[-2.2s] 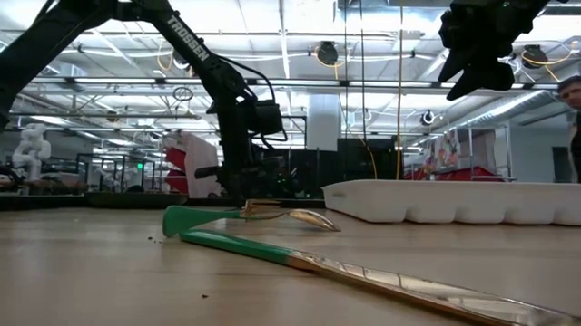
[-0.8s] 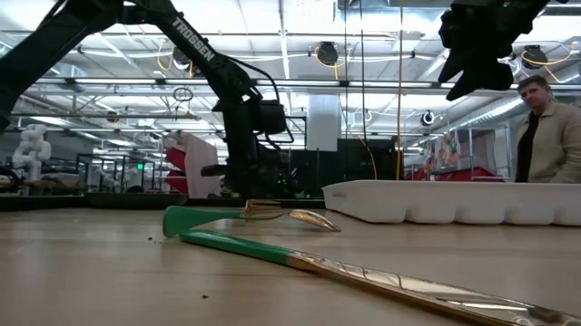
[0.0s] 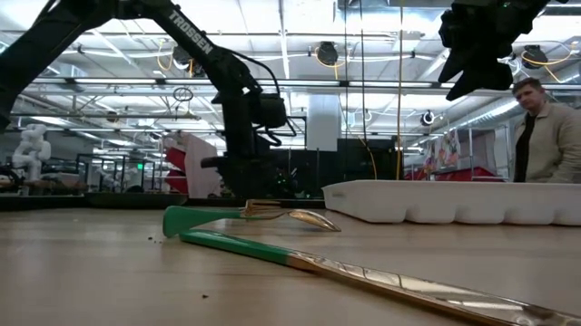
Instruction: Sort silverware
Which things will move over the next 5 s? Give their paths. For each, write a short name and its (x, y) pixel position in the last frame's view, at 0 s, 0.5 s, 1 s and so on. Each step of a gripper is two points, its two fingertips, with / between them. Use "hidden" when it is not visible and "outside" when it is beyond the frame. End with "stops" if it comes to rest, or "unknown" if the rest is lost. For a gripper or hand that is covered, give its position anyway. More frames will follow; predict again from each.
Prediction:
robot's left gripper: (240, 200)/(253, 200) (239, 209)/(252, 208) (234, 221)/(241, 221) (238, 218)/(239, 218) (249, 200)/(249, 200) (271, 188)/(281, 186) (257, 195)/(270, 194) (249, 219)/(262, 219) (249, 223)/(251, 223) (250, 216)/(250, 216) (258, 188)/(258, 188)

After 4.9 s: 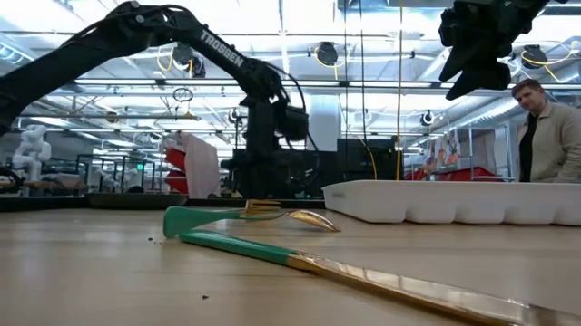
robot's left gripper: (254, 203)/(254, 203) (244, 125)/(244, 125) (225, 121)/(232, 121) (230, 171)/(243, 168) (231, 188)/(244, 186) (230, 200)/(243, 200) (236, 210)/(248, 211) (231, 214)/(241, 215) (232, 215)/(237, 215) (233, 215)/(234, 216) (239, 209)/(240, 209)
robot's right gripper: (440, 81)/(447, 98) (436, 77)/(441, 94) (432, 82)/(437, 99) (430, 88)/(436, 106) (423, 83)/(428, 101) stops

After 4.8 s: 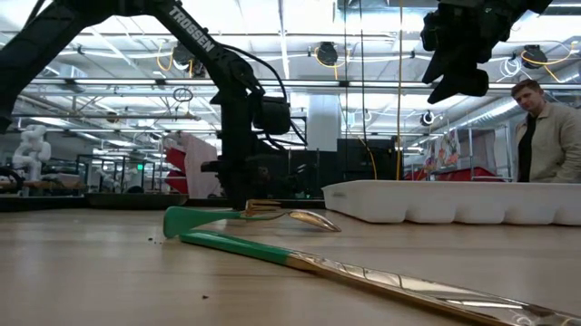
robot's left gripper: (235, 212)/(236, 212) (238, 209)/(238, 209) (239, 208)/(239, 208) (243, 201)/(243, 201) (235, 162)/(235, 162) (228, 119)/(228, 119) (210, 73)/(210, 73) (205, 62)/(205, 62) (201, 53)/(201, 53) (220, 108)/(220, 108) (256, 165)/(256, 165)
robot's right gripper: (423, 84)/(428, 102) (423, 84)/(428, 102) (408, 84)/(412, 98) (393, 106)/(394, 106) (369, 128)/(369, 128) (316, 129)/(316, 129) (303, 152)/(303, 152) (288, 172)/(288, 172) (289, 183)/(289, 183) (319, 145)/(319, 145) (350, 94)/(350, 94)

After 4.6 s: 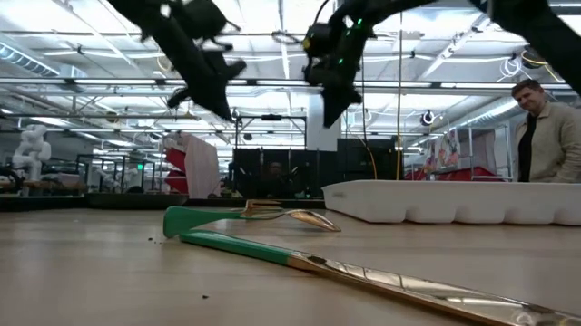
robot's left gripper: (230, 120)/(230, 120) (258, 171)/(258, 171) (258, 193)/(258, 193) (258, 209)/(258, 209) (264, 215)/(264, 215) (263, 196)/(263, 196) (255, 188)/(255, 188) (269, 190)/(269, 190) (271, 203)/(271, 203) (259, 217)/(259, 217) (264, 187)/(264, 187)
robot's right gripper: (326, 128)/(326, 128) (355, 87)/(355, 87) (371, 60)/(371, 60) (375, 56)/(375, 56) (379, 51)/(379, 51) (378, 43)/(378, 43) stops

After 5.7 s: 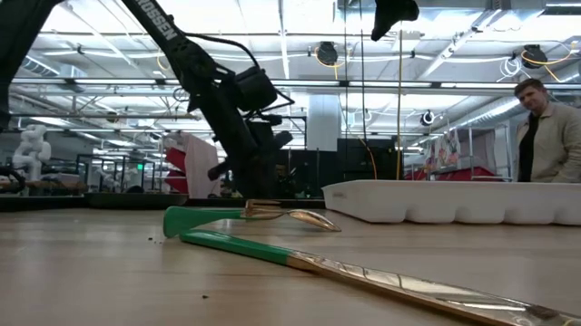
green-handled gold knife: (249, 208) (249, 208) (221, 211) (193, 213) (164, 215) (153, 216) stops
robot's left gripper: (271, 197)/(271, 197) (272, 211)/(272, 211) (250, 220)/(250, 220) (217, 221)/(217, 221) (179, 215)/(179, 215) (198, 160)/(199, 160) (121, 95)/(125, 93) (63, 145)/(69, 144) (115, 153)/(120, 149) (145, 186)/(153, 189) (150, 195)/(155, 202)
robot's right gripper: (375, 41)/(375, 41) (375, 41)/(375, 41) (376, 41)/(376, 41) (380, 42)/(380, 42) (378, 37)/(378, 37) (369, 31)/(369, 31) (354, 64)/(354, 64) (322, 68)/(322, 68) (305, 89)/(305, 89) stops

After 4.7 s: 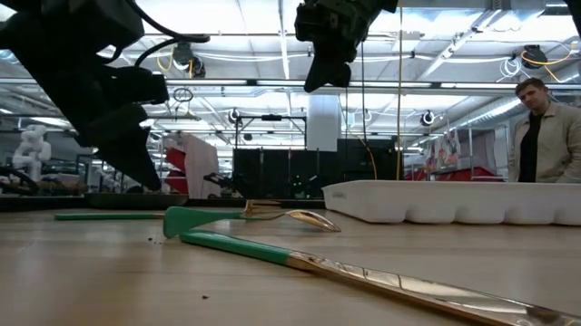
green-handled gold knife: (153, 216) (153, 216) (152, 216) (152, 216) (152, 216) (151, 216) (146, 215) (168, 204) (212, 177) (249, 146) (280, 121)
robot's left gripper: (150, 186)/(157, 191) (155, 197)/(160, 201) (153, 210)/(158, 212) (164, 223)/(168, 228) (160, 232)/(162, 235) (159, 234)/(160, 234) (165, 220)/(165, 221) (185, 205)/(186, 204) (224, 177)/(225, 177) (268, 143)/(269, 143) (286, 119)/(286, 119)
robot's right gripper: (307, 90)/(307, 90) (308, 91)/(308, 91) (306, 91)/(306, 91) (302, 89)/(302, 89) (302, 89)/(302, 89) (302, 89)/(302, 89) (302, 89)/(302, 89) (302, 90)/(302, 90) (323, 91)/(323, 91) (357, 53)/(357, 53) (377, 32)/(377, 32)

